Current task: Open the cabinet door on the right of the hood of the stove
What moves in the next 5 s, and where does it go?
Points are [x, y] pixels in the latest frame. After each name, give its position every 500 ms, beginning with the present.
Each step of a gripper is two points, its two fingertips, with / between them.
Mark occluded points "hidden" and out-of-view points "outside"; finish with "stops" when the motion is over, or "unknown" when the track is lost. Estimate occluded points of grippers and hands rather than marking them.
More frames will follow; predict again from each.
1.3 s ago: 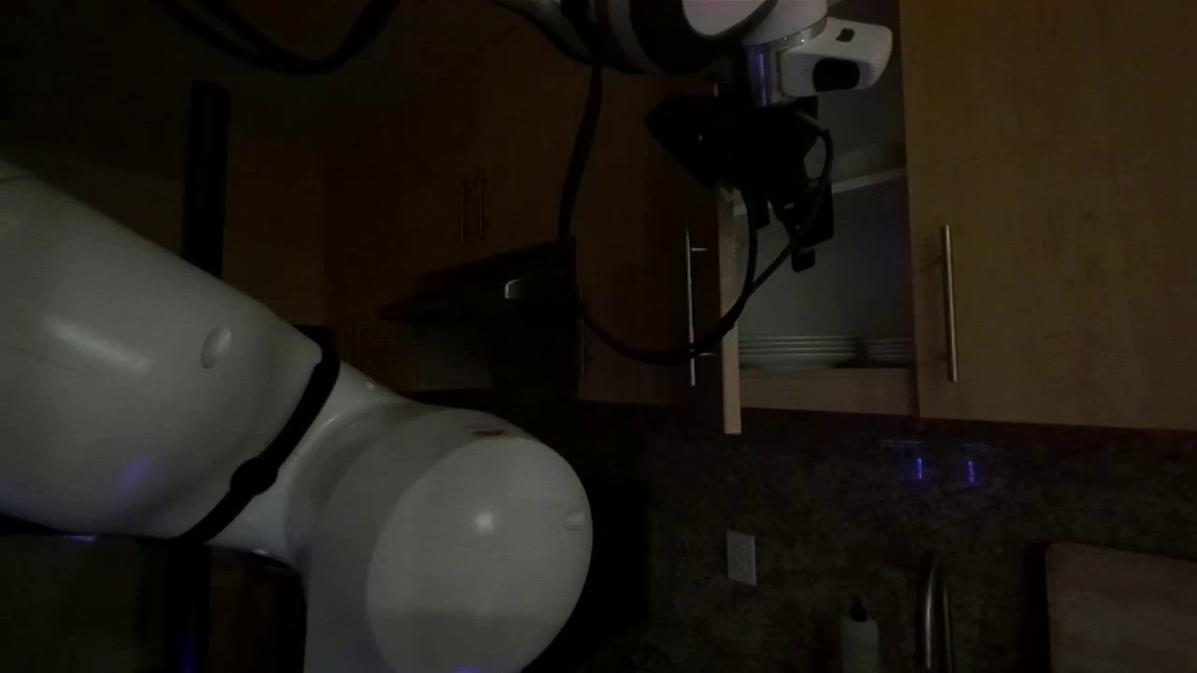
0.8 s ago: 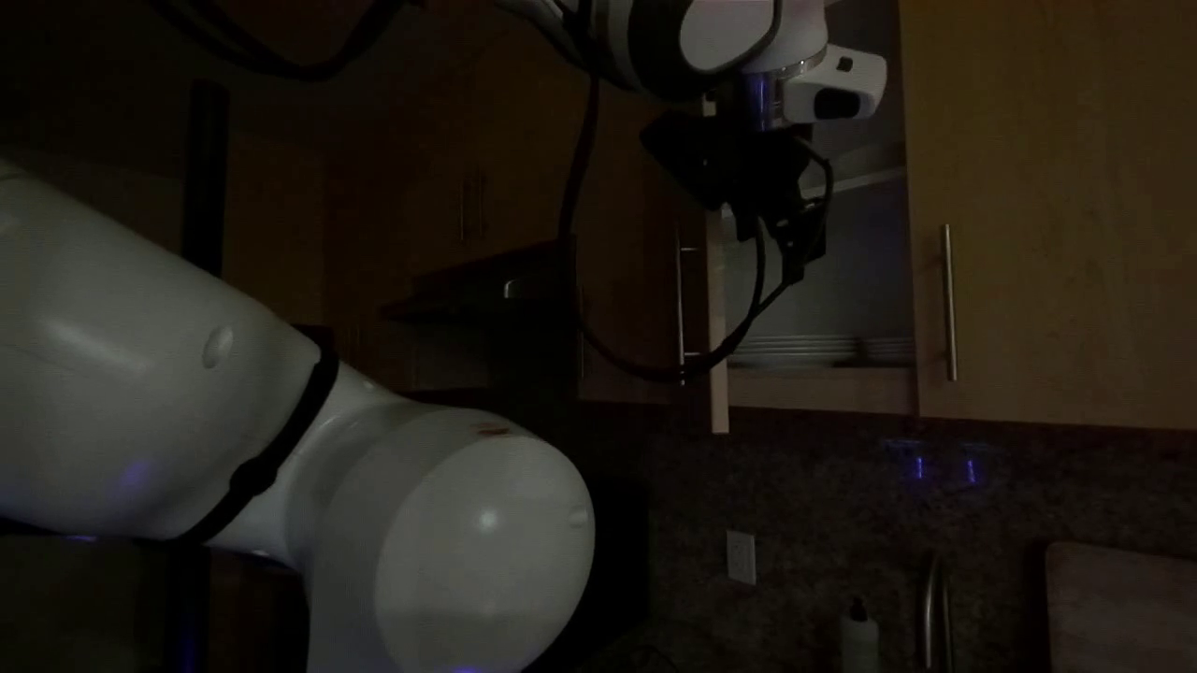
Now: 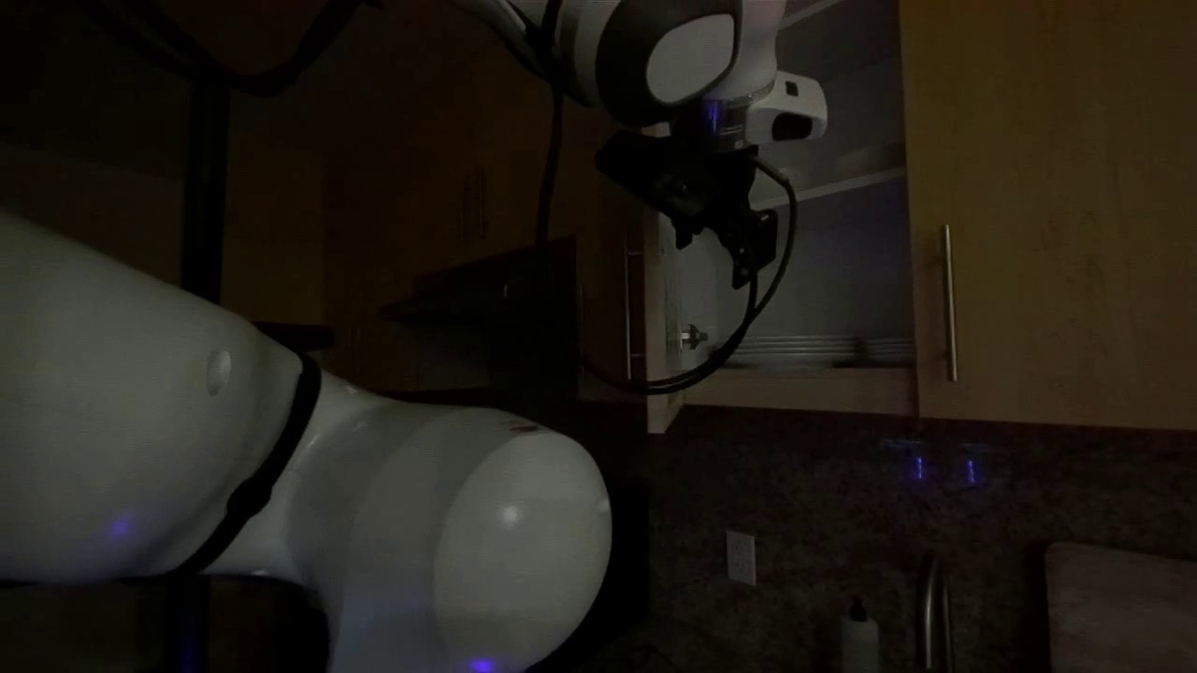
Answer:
wooden cabinet door with white interior: [662, 206] [648, 205] [634, 204] [623, 204] [618, 202] [615, 202] [611, 202] [608, 201] [601, 199] [601, 198] [612, 200]
gripper: [738, 285]/[687, 249] [723, 284]/[674, 248] [697, 281]/[648, 253] [677, 285]/[629, 261] [673, 290]/[626, 267] [672, 292]/[625, 270] [673, 293]/[627, 272] [668, 293]/[622, 273] [656, 299]/[609, 280] [666, 301]/[620, 285] [740, 297]/[692, 294]

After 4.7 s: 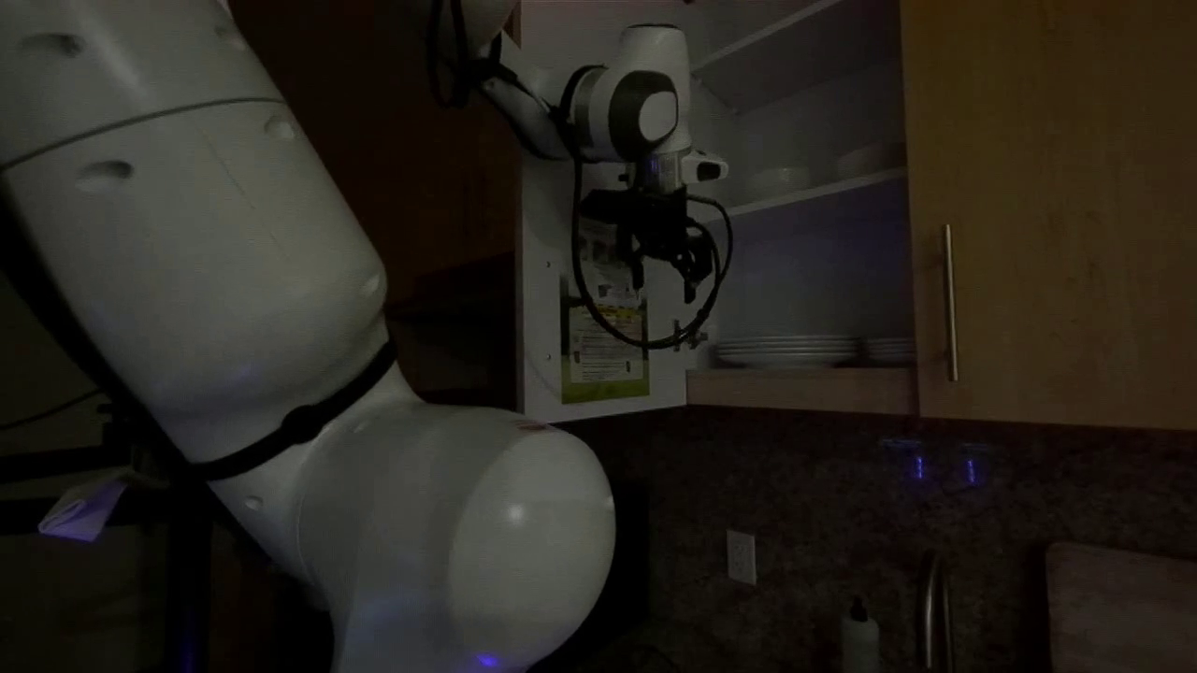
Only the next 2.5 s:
wooden cabinet door with white interior: [602, 198] [616, 202] [629, 204] stops
gripper: [688, 301]/[641, 288] [769, 300]/[720, 301] [831, 322]/[777, 333] [868, 340]/[809, 347] [874, 371]/[814, 373] [863, 392]/[802, 391]

